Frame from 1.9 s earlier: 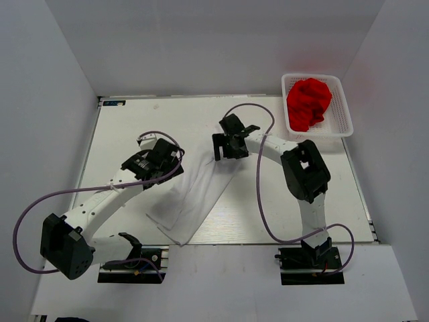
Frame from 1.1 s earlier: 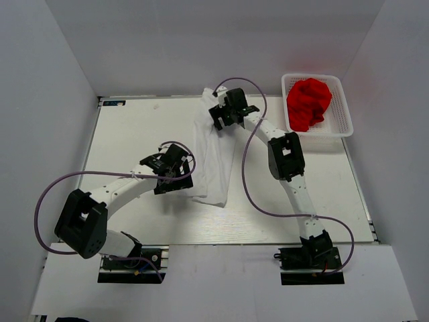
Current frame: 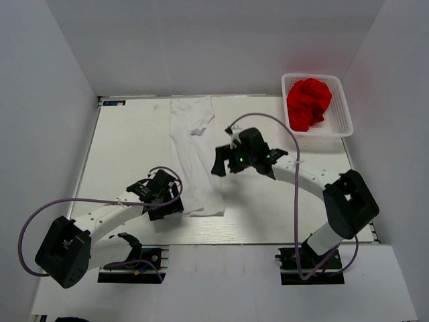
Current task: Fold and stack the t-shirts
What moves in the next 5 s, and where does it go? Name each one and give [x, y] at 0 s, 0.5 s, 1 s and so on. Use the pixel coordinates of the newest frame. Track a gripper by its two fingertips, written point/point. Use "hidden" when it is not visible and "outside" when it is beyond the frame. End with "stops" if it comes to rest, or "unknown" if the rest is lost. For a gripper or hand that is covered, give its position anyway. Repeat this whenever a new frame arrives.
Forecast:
white t-shirt: [194, 158] [194, 158] [194, 158] [193, 153] [193, 143] [193, 136] stops
robot's left gripper: [164, 217]/[182, 211] [176, 215]/[185, 212] [181, 216]/[181, 216] [180, 206]/[180, 206] [178, 171]/[178, 171] [173, 139]/[173, 139] [163, 134]/[179, 128] [152, 134]/[171, 127] [154, 142]/[169, 135] [164, 137]/[167, 135] [166, 139]/[166, 139]
robot's right gripper: [212, 172]/[227, 167] [215, 215]/[229, 211] [221, 215]/[221, 215] [220, 202]/[220, 202] [212, 164]/[212, 164] [209, 137]/[209, 137] [204, 131]/[207, 130] [204, 129]/[215, 126] [201, 125]/[210, 121] [202, 125]/[206, 123] [203, 121]/[203, 121]

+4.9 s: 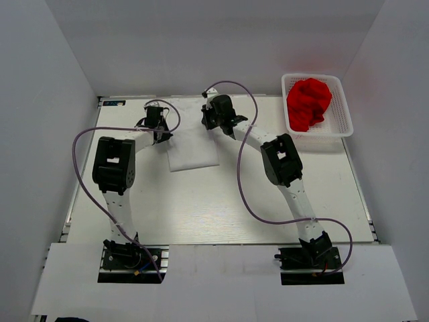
white t-shirt: [192, 134] [192, 133] [193, 131] [193, 129] [192, 128] [192, 128] [192, 128] [194, 128] [196, 146] [196, 162] [194, 164]
robot's left gripper: [168, 137]/[168, 137] [167, 120]/[167, 120] [170, 121]/[170, 121] [171, 125]/[171, 125] [154, 128]/[172, 122] [155, 172]/[172, 163] [164, 162]/[175, 156] [171, 158]/[171, 158] [170, 174]/[170, 174] [170, 178]/[170, 178] [165, 164]/[165, 164]
robot's right gripper: [203, 121]/[203, 121] [208, 122]/[208, 122] [211, 112]/[211, 112] [213, 122]/[213, 122] [208, 123]/[223, 117] [206, 157]/[222, 155] [205, 158]/[218, 158] [211, 159]/[211, 159] [217, 171]/[217, 171] [225, 182]/[225, 182] [220, 163]/[220, 163]

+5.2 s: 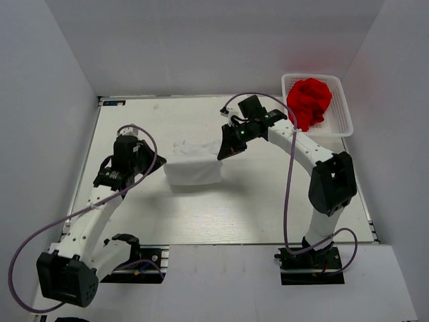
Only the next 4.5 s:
white t-shirt: [193, 164] [195, 159] [197, 149] [197, 149] [198, 148] [189, 144] [150, 129] [124, 122] [117, 121] [117, 121]
robot's left gripper: [164, 160]/[164, 160] [170, 141]/[170, 141] [174, 125]/[181, 121] [168, 134]/[185, 128] [176, 149]/[183, 147] [175, 143]/[175, 143] [128, 128]/[128, 128] [101, 125]/[101, 125] [87, 116]/[106, 115] [120, 126]/[140, 119]
robot's right gripper: [218, 158]/[218, 158] [219, 146]/[219, 146] [216, 126]/[226, 131] [214, 123]/[228, 126] [219, 141]/[233, 143] [226, 141]/[240, 143] [231, 134]/[246, 135] [235, 125]/[250, 126] [235, 131]/[250, 132] [245, 141]/[261, 142]

